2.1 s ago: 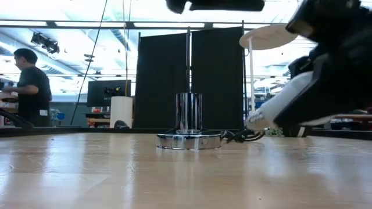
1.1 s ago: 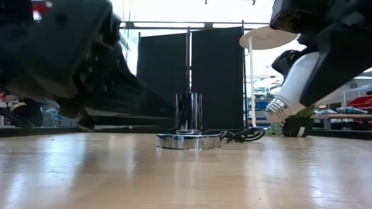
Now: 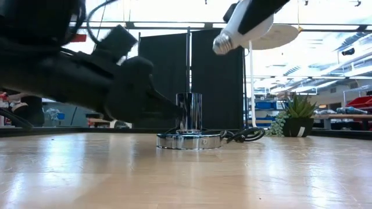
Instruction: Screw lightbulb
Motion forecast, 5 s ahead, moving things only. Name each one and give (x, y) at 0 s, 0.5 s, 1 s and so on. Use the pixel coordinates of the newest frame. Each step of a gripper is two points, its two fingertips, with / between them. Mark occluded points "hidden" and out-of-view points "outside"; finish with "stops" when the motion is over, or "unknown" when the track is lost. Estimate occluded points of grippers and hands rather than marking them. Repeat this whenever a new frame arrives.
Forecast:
white light bulb: (245, 26) (228, 40) (212, 55) (212, 57) (213, 60) (215, 67) (217, 66) (215, 64) (215, 66) (215, 68) (214, 70)
chrome lamp base with socket: (189, 124) (194, 124) (198, 124) (200, 124) (201, 124) (204, 119) (214, 121) (217, 122) (216, 123) stops
robot's left gripper: (169, 118)/(184, 120) (185, 125)/(195, 128) (187, 123)/(195, 125) (186, 121)/(200, 125) (202, 123)/(214, 125) (205, 116)/(214, 116) (217, 118)/(226, 119) (216, 119)/(227, 119) (216, 119)/(226, 119) stops
robot's right gripper: (240, 33)/(226, 47) (218, 54)/(206, 64) (212, 66)/(200, 74) (212, 67)/(201, 75) (212, 70)/(203, 78) (217, 82)/(207, 89) (220, 80)/(207, 88) (214, 79)/(202, 86) (211, 80)/(197, 85) (214, 89)/(200, 93) (207, 90)/(196, 94)

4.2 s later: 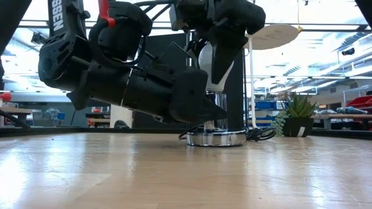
robot's right gripper: (214, 82)/(201, 87) (209, 90)/(196, 93) (202, 92)/(197, 94) (191, 92)/(205, 96) (191, 90)/(204, 97) (189, 84)/(201, 93) (188, 60)/(197, 72) (222, 34)/(199, 46) (237, 45)/(206, 52) (233, 65)/(197, 69) (227, 73)/(196, 79)

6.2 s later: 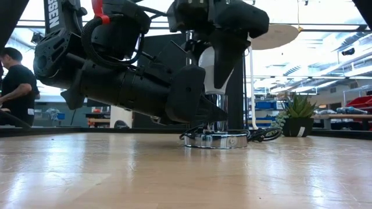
robot's right gripper: (217, 87)/(202, 90) (201, 83)/(202, 90) (200, 92)/(213, 96) (197, 88)/(204, 95) (206, 68)/(192, 77) (232, 72)/(197, 76) (230, 74)/(193, 76) (228, 84)/(194, 86) (219, 83)/(195, 85) (209, 80)/(196, 86) (193, 80)/(202, 88)

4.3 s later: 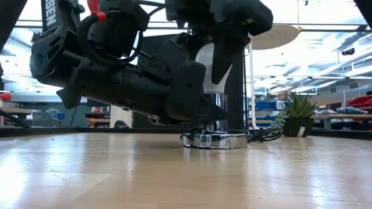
robot's right gripper: (214, 81)/(194, 85) (198, 80)/(199, 87) (193, 81)/(205, 88) (216, 76)/(194, 86) (232, 86)/(188, 81) (224, 86)/(194, 84) (219, 84)/(199, 86) (207, 82)/(212, 88) (208, 78)/(210, 89) (233, 82)/(192, 84) (232, 86)/(193, 84)

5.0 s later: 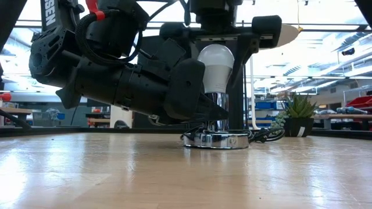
robot's right gripper: (232, 86)/(193, 84) (228, 86)/(200, 86) (207, 81)/(206, 88) (207, 78)/(206, 88) (228, 83)/(190, 84) (224, 85)/(194, 83) (213, 81)/(201, 86) (201, 78)/(208, 87) (229, 84)/(190, 83) (223, 84)/(194, 83) (205, 79)/(201, 85)

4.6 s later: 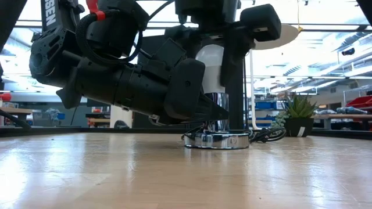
robot's right gripper: (222, 84)/(195, 83) (199, 78)/(204, 86) (212, 77)/(192, 83) (234, 85)/(188, 82) (228, 84)/(194, 84) (218, 81)/(196, 86) (205, 79)/(213, 89) (216, 79)/(203, 88) (236, 81)/(189, 82) (227, 84)/(186, 82) (224, 83)/(196, 84)

